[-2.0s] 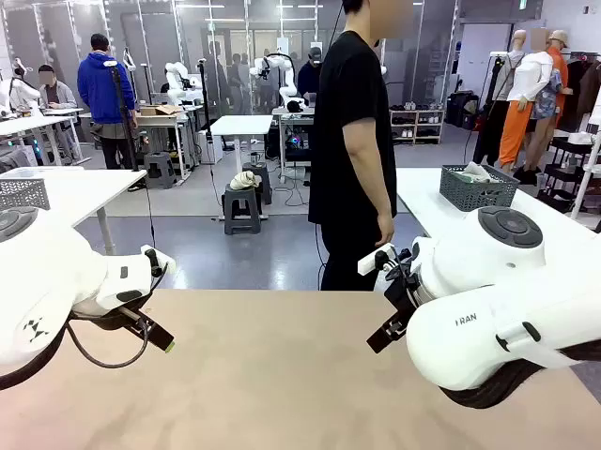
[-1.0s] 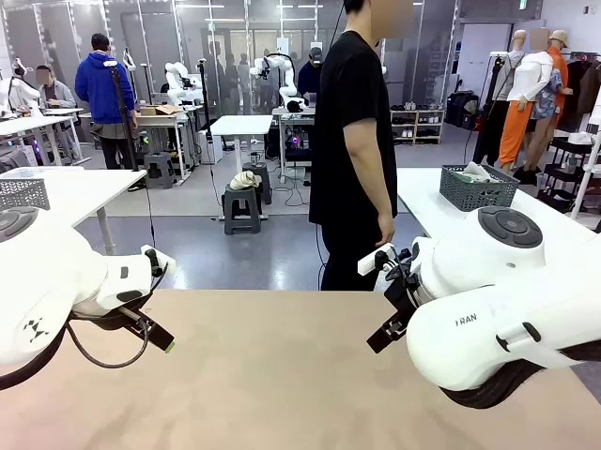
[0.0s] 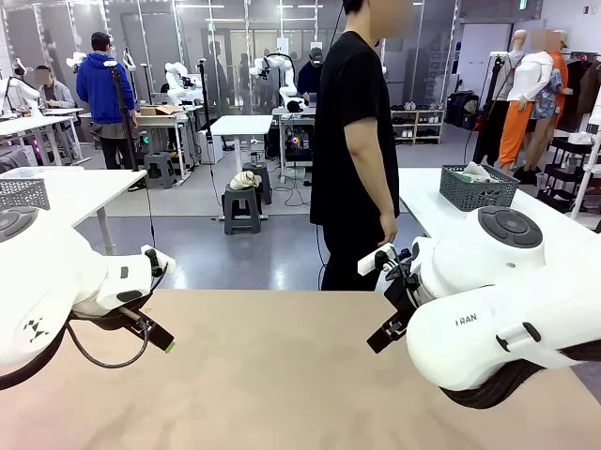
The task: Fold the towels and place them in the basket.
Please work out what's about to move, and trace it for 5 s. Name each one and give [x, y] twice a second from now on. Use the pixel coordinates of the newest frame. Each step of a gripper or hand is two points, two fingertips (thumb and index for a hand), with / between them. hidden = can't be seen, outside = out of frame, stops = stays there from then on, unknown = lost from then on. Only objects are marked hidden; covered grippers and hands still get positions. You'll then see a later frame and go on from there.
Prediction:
gray perforated basket: [479, 188] [479, 188] [479, 188] [479, 188] [479, 188] [479, 188] [479, 188] [479, 188] [479, 188] [479, 188] [463, 180]
cream towel: [475, 174] [475, 174] [475, 174] [475, 174] [475, 174] [475, 174] [475, 174] [475, 174] [475, 174] [475, 174] [460, 167]
hand on the left: [391, 239]/[380, 246] [389, 239]/[379, 246] [388, 239]/[377, 246] [388, 239]/[377, 246] [388, 239]/[378, 246] [389, 239]/[378, 246] [393, 236]/[382, 244] [409, 203]/[399, 212] [448, 189]/[442, 198] [492, 180]/[491, 189] [476, 174]/[475, 184]
robot's left gripper: [168, 347]/[138, 327] [167, 342]/[137, 323] [148, 284]/[120, 270] [99, 201]/[75, 191] [52, 152]/[35, 142] [19, 138]/[6, 131] [8, 123]/outside [12, 109]/[1, 101] [20, 105]/[8, 96] stops
robot's right gripper: [407, 324]/[375, 347] [408, 320]/[375, 344] [425, 269]/[392, 290] [470, 182]/[438, 203] [538, 135]/[509, 153] [576, 120]/[550, 135] [587, 103]/[562, 119] [592, 102]/[567, 118] stops

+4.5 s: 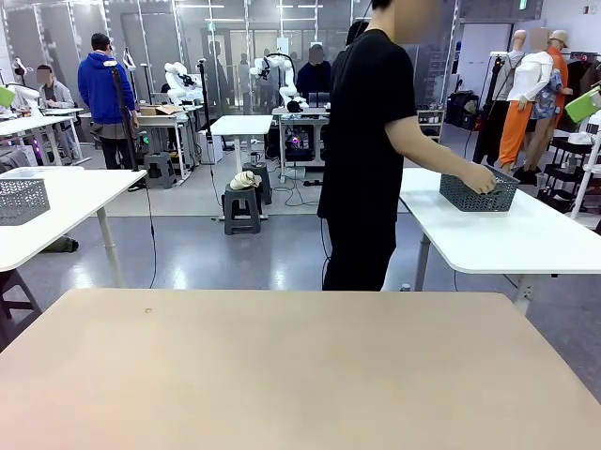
gray perforated basket: [479, 188] [463, 180] [447, 173] [446, 155] [469, 130] [472, 123] [465, 125] [447, 160] [486, 193] [534, 223] [554, 226]
light blue towel: hidden hidden hidden hidden hidden [437, 155] [418, 167] [413, 172] stops
cream towel: [475, 174] [460, 167] [444, 159] [438, 147] [455, 148] [456, 181] [456, 181] [456, 181] hidden [456, 181] [456, 181]
green towel: [471, 183] hidden hidden hidden hidden [449, 172] stops
hand on the left: [492, 180]/[491, 189] [476, 174]/[475, 184] [460, 168]/[460, 179] [455, 146]/[456, 158] [472, 124]/[476, 131] [477, 116]/[481, 123] [468, 118]/[472, 126] [431, 158]/[431, 167] [379, 208]/[375, 218] [342, 250]/[337, 259] [392, 246]/[387, 255]
hand on the right: outside outside outside outside [441, 117]/[449, 118] [444, 113]/[452, 111] [448, 115]/[455, 112] [446, 142]/[453, 138] [465, 173]/[479, 173] [509, 194]/[525, 192] [519, 192]/[537, 188]
robot's left gripper: [18, 106]/[6, 97] [18, 106]/[6, 97] outside outside outside outside outside outside outside outside outside
robot's right gripper: [590, 99]/[565, 115] [591, 99]/[565, 115] [593, 92]/[570, 109] outside/[584, 101] outside/[594, 103] outside/[595, 107] outside/[597, 106] outside/[597, 107] outside/[597, 107] outside/[598, 108] outside

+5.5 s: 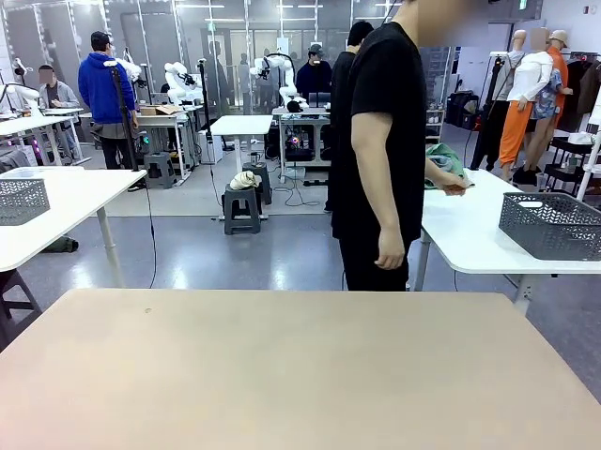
light blue towel: hidden [413, 172] [413, 172] [416, 169] [405, 166] [414, 171] [423, 180] [420, 183] [418, 172] [423, 170] [408, 173]
hand on the left: [398, 261]/[386, 268] [409, 265]/[396, 273] [391, 252]/[379, 259] [398, 203]/[391, 212] [414, 143]/[415, 151] [435, 132]/[438, 140] [442, 139]/[443, 148] [435, 141]/[433, 152] [442, 124]/[442, 135] [446, 115]/[446, 127] [416, 126]/[411, 137]
hand on the right: [456, 192]/[467, 187] [417, 180]/[424, 178] [411, 161]/[417, 159] [408, 159]/[415, 155] [411, 134]/[418, 131] [416, 130]/[423, 128] [419, 135]/[426, 135] [418, 142]/[425, 142] outside outside [424, 125]/[428, 129]

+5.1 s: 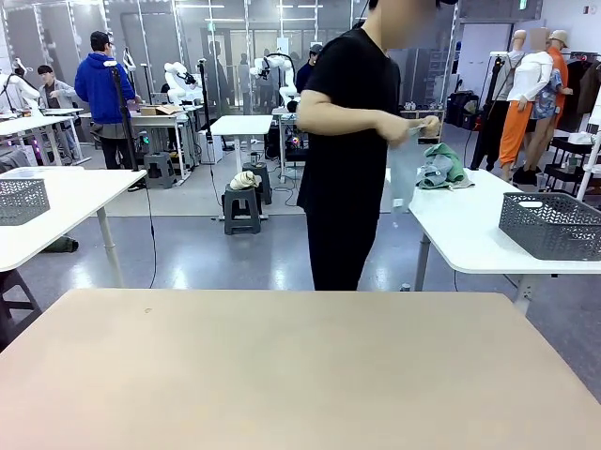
light blue towel: [405, 173] [347, 197] [306, 209] [283, 267] [267, 361] [268, 374] stops
hand on the left: [409, 128]/[404, 139] [314, 157]/[310, 165] [235, 134]/[231, 143] [206, 179]/[202, 190] [206, 294]/[201, 304] [211, 312]/[206, 323] [249, 287]/[242, 298] [293, 266]/[285, 276] [329, 256]/[317, 265] [362, 245]/[349, 253] [385, 238]/[374, 245]
hand on the right: [424, 125]/[428, 129] [400, 152]/[403, 158] [388, 131]/[387, 137] [372, 177]/[368, 184] [344, 290]/[340, 299] [342, 310]/[340, 321] [364, 288]/[368, 298] [381, 255]/[388, 261] [388, 222]/[395, 227] [394, 193]/[402, 194] [401, 178]/[411, 177]
robot's right gripper: outside outside outside outside outside outside outside outside outside outside [553, 68]/[553, 93]

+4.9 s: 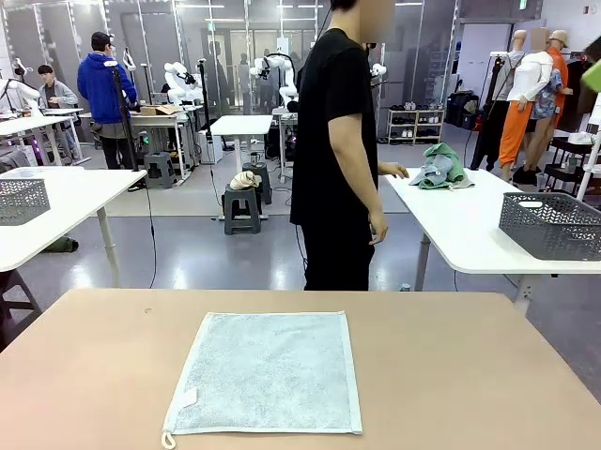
green towel: [446, 163] [446, 163] hidden hidden hidden hidden [430, 170] [431, 175] [432, 183] [464, 166] [481, 175]
hand on the left: [382, 236]/[372, 244] [394, 245]/[382, 252] outside outside outside outside [449, 117]/[448, 127] [454, 130]/[452, 141] [462, 152]/[458, 163] [493, 126]/[490, 138] [485, 150]/[481, 162]
hand on the right: [398, 177]/[408, 177] [412, 183]/[424, 178] outside outside outside outside outside outside outside [472, 110]/[479, 109] [449, 139]/[454, 140]
robot's left gripper: outside [75, 182]/[91, 146] [107, 301]/[129, 257] [112, 335]/[133, 290] [114, 335]/[135, 290] [127, 349]/[147, 303] [148, 400]/[164, 353] [164, 435]/[178, 388] [174, 443]/[186, 396] [175, 448]/[189, 401] [172, 448]/[187, 402]
robot's right gripper: [580, 63]/[579, 86] [448, 132]/[451, 163] [396, 234]/[399, 271] [374, 276]/[378, 314] [374, 275]/[378, 313] [366, 290]/[369, 331] [358, 343]/[356, 389] [346, 387]/[343, 435] [340, 400]/[341, 448] [343, 397]/[345, 444] [345, 397]/[347, 445]

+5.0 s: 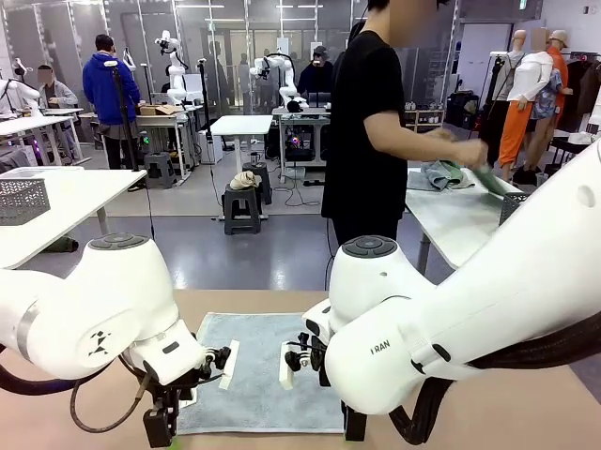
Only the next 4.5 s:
green towel: [481, 175] [459, 200] [448, 202] [450, 195] [452, 199] [453, 203] [456, 203] [446, 188] [446, 189] [446, 199]
hand on the left: [485, 150]/[481, 162] [442, 193]/[435, 201] [443, 196]/[438, 206] [477, 188]/[472, 201] [490, 195]/[485, 205] [488, 206]/[486, 216] [462, 196]/[457, 209] [437, 195]/[433, 205] [431, 196]/[426, 206] [425, 204]/[418, 215]
hand on the right: [449, 139]/[454, 140] outside outside [441, 166]/[447, 166] [455, 176]/[462, 178] outside [438, 184]/[445, 183] [435, 165]/[444, 165] [441, 173]/[452, 169] [447, 196]/[459, 192]
robot's left gripper: [172, 448]/[187, 402] outside/[182, 405] outside/[180, 414] outside/[183, 407] outside/[183, 405] outside/[182, 410] [173, 441]/[181, 416] [176, 426]/[177, 423] stops
robot's right gripper: [345, 397]/[347, 445] [348, 401]/[352, 448] [349, 408]/outside [350, 410]/outside [350, 410]/outside [350, 412]/outside [348, 414]/[350, 448] [346, 422]/[347, 432] stops

